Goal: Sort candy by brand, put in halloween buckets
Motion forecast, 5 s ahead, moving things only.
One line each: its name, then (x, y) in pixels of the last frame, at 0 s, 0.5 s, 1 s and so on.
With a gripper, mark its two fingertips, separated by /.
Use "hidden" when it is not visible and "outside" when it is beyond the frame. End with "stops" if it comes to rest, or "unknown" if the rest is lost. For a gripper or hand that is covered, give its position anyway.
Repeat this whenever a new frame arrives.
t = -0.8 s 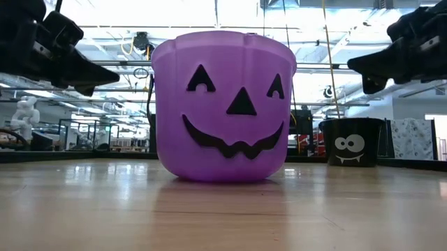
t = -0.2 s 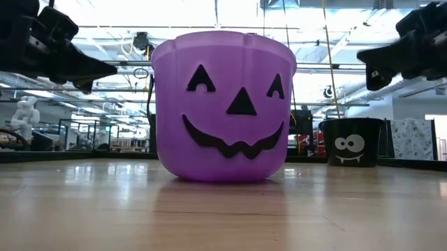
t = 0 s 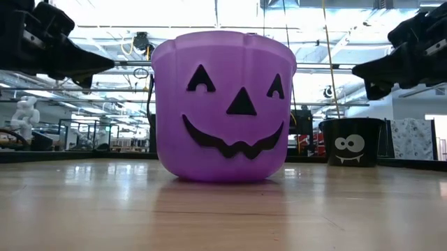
robot's left gripper: (113, 66)/(113, 66) (111, 55)/(111, 55) (113, 64)/(113, 64) (116, 73)/(115, 72) stops

